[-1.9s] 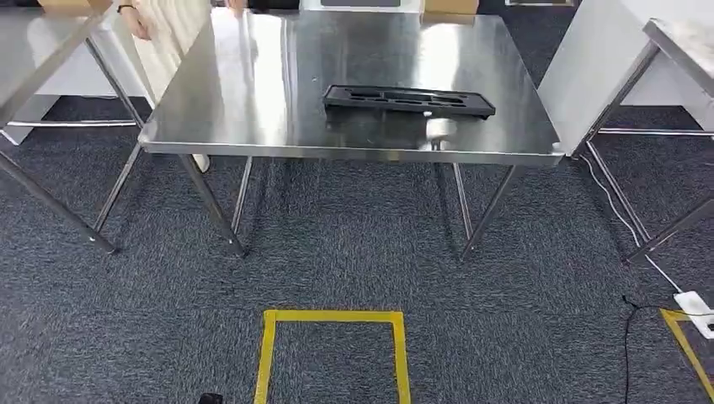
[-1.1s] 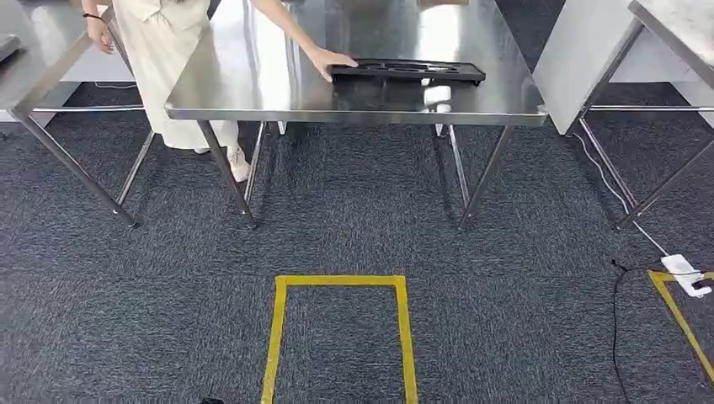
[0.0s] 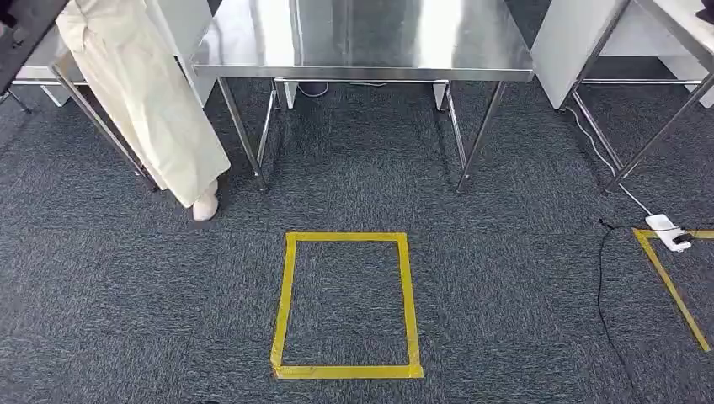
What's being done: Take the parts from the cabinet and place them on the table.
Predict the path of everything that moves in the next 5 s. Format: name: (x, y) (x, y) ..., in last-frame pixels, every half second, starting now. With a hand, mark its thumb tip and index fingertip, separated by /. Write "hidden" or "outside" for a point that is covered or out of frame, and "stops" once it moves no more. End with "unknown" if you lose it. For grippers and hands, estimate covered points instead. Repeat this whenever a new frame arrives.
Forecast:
translucent plastic bag: hidden hidden hidden hidden (340, 181) (357, 202) (395, 186) (418, 177) (418, 190) hidden hidden

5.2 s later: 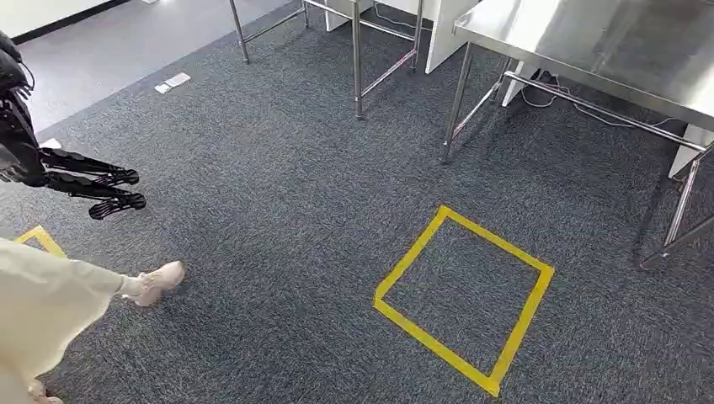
long black plastic part: hidden hidden hidden hidden hidden hidden hidden hidden (4, 252) (9, 242) (37, 233)
human hand on the left: outside outside (394, 98)/(388, 108) (563, 15)/(555, 24) outside outside outside outside outside outside outside
humanoid robot hand on the left: outside outside outside (75, 109)/(66, 109) (136, 85)/(128, 86) (196, 71)/(188, 72) (249, 63)/(241, 62) (305, 56)/(297, 54) (376, 55)/(368, 53) (419, 54)/(412, 51) (491, 69)/(483, 66)
humanoid robot hand on the right: outside outside (40, 142)/(66, 150) (97, 118)/(119, 127) (154, 96)/(173, 106) (211, 83)/(227, 94) (262, 75)/(276, 87) (317, 69)/(329, 82) (383, 71)/(393, 85) (425, 70)/(434, 86) (494, 87)/(500, 104)

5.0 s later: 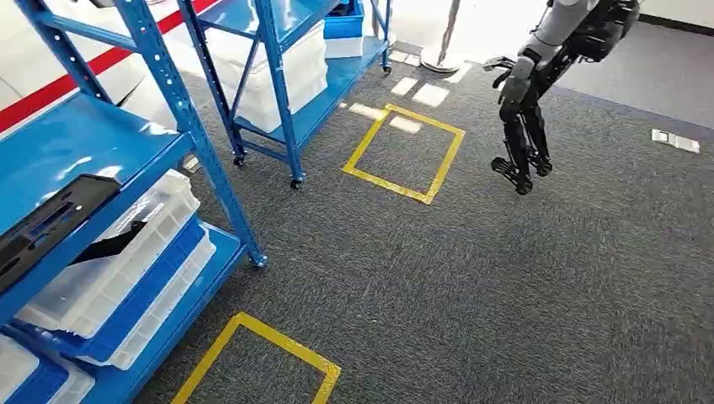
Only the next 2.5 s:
long black plastic part: (37, 233) (65, 217) (108, 200) (156, 182) (204, 163) (242, 148)
humanoid robot hand on the left: (491, 69)/(483, 66) (543, 81)/(535, 77) (620, 113)/(612, 108) outside outside outside
humanoid robot hand on the right: (494, 87)/(500, 104) (544, 100)/(549, 118) (618, 133)/(619, 153) outside outside outside

